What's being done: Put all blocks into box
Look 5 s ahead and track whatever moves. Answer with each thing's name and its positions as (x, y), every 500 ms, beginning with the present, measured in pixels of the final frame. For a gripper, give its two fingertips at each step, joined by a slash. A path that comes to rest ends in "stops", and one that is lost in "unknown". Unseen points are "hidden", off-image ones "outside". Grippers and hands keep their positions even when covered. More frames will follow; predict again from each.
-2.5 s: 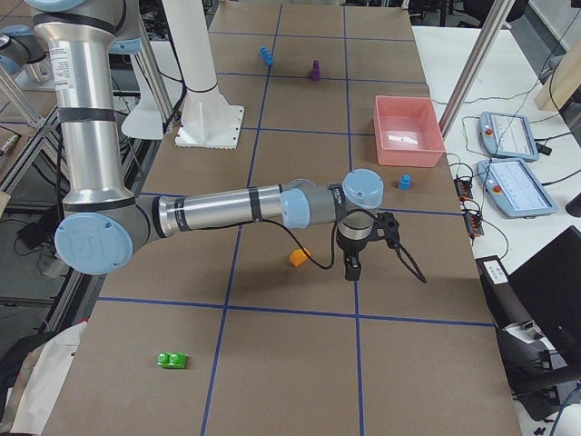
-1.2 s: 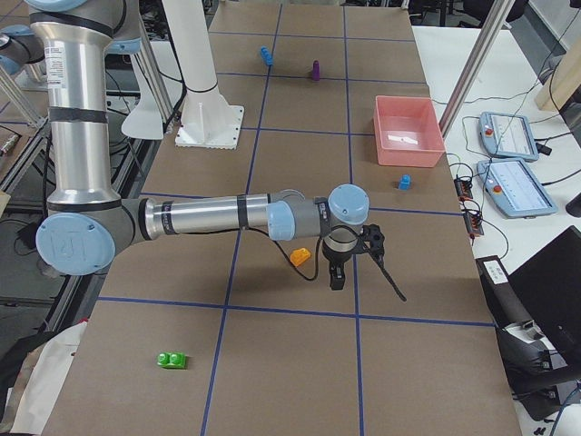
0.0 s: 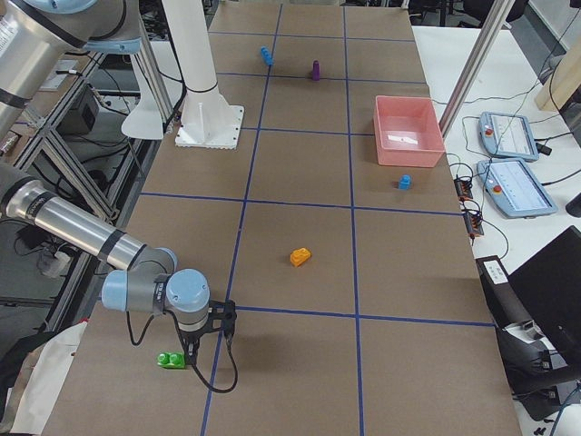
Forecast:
green block: (172, 361) (172, 361) hidden hidden (219, 336) (267, 307) (336, 253) (373, 194) (411, 134) (413, 127) (408, 129)
robot's left gripper: outside/(325, 1) outside/(327, 0) outside/(327, 0) outside/(327, 0) outside/(327, 3) (327, 14)/(326, 19) (317, 34)/(311, 40) (293, 47)/(282, 55) (282, 46)/(268, 51) (273, 50)/(259, 54) (271, 53)/(257, 56)
robot's right gripper: (196, 326)/(193, 357) (178, 342)/(173, 375) (177, 343)/(171, 374) (171, 353)/(167, 371) (186, 344)/(184, 357) (267, 303)/(265, 314) (342, 245)/(342, 255) (392, 173)/(391, 181) (414, 127)/(412, 134) (417, 114)/(414, 121) (415, 109)/(409, 120)

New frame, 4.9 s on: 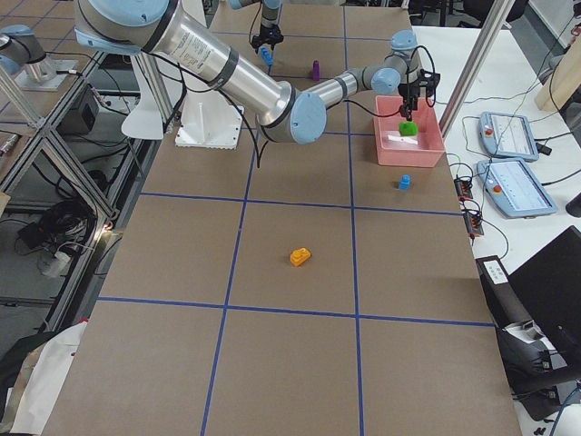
green block: (408, 129) hidden hidden hidden (405, 141) stops
long blue block: (266, 56) (267, 56) (269, 55) (271, 54) (299, 48) (325, 58) (352, 76) (371, 90) (382, 104) (388, 118) (393, 130)
orange block: (300, 257) (300, 257) (300, 257) (300, 257) (300, 257) (300, 257) (300, 257) (300, 257) (300, 256) (301, 255) (309, 244)
robot's left gripper: (271, 52)/(257, 55) (272, 54)/(258, 57) (270, 55)/(260, 58) (272, 56)/(267, 57) (298, 50)/(294, 52) (322, 58)/(321, 61) (347, 78)/(348, 81) (366, 94)/(369, 97) (381, 104)/(384, 107) (390, 109)/(393, 112) (395, 102)/(401, 108)
robot's right gripper: (414, 111)/(410, 121) (419, 99)/(410, 117) (425, 120)/(417, 140) (423, 152)/(418, 175) (393, 201)/(392, 225) (345, 223)/(350, 247) (308, 231)/(317, 254) (295, 241)/(308, 261) (287, 246)/(298, 265) (289, 254)/(294, 262) (294, 250)/(299, 258)

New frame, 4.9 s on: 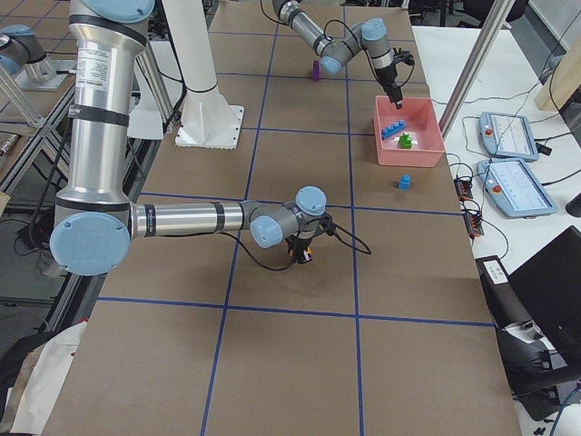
orange block: (301, 253) (341, 207) (381, 161) (409, 130) (403, 136) (397, 141) (392, 143) (388, 145) hidden hidden hidden
purple block: (315, 70) (315, 70) (315, 70) (315, 70) (315, 70) (315, 70) (315, 70) (318, 70) (333, 70) (349, 70) (365, 72)
robot's left gripper: (394, 104)/(399, 109) (383, 92)/(389, 100) (353, 70)/(350, 80) (333, 56)/(324, 65) (329, 55)/(315, 62) (324, 63)/(309, 67) (323, 68)/(307, 71) (322, 69)/(307, 72) (320, 68)/(314, 70) (339, 62)/(333, 65) (365, 71)/(362, 75)
robot's right gripper: (292, 252)/(296, 260) (334, 207)/(339, 214) (386, 141)/(387, 148) (404, 124)/(403, 130) (402, 123)/(400, 128) (400, 120)/(396, 130) (415, 113)/(409, 129) (426, 125)/(422, 143) (428, 151)/(426, 170) (414, 168)/(412, 186) (406, 174)/(405, 191)

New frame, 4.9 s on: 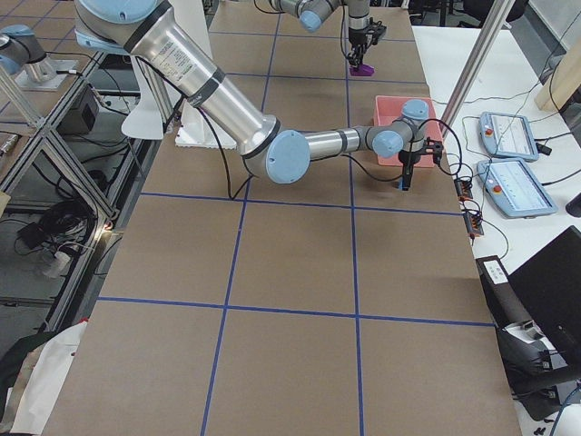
purple block: (361, 70) (379, 80) (396, 89) (399, 102) (399, 115) stops
small blue block: (404, 182) (404, 182) (404, 182) (404, 182) (405, 182) (402, 167) (399, 151) (396, 138) stops
robot's left gripper: (359, 68)/(355, 72) (382, 80)/(380, 84) (395, 89)/(393, 93) (403, 94)/(402, 99) (407, 83)/(404, 96) (395, 62)/(388, 73) (380, 30)/(375, 39) (357, 10)/(353, 19) outside/(332, 6) outside outside
robot's right gripper: (407, 173)/(406, 190) (405, 175)/(403, 191) (404, 175)/(403, 191) (403, 175)/(403, 191) (404, 182)/(403, 188) (429, 156)/(429, 162) (419, 126)/(417, 133) (397, 122)/(395, 134) (384, 130)/(383, 148) (361, 168)/(362, 190) (332, 223)/(334, 251)

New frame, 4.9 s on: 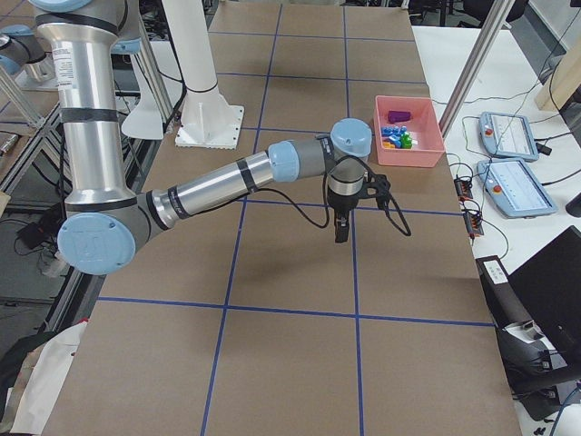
robot's right gripper: (338, 214)/(339, 242) (316, 240)/(318, 269) (312, 244)/(314, 273) (314, 243)/(315, 273) (315, 244)/(316, 274) (316, 244)/(317, 275) (310, 258)/(311, 288) (303, 272)/(301, 303) stops

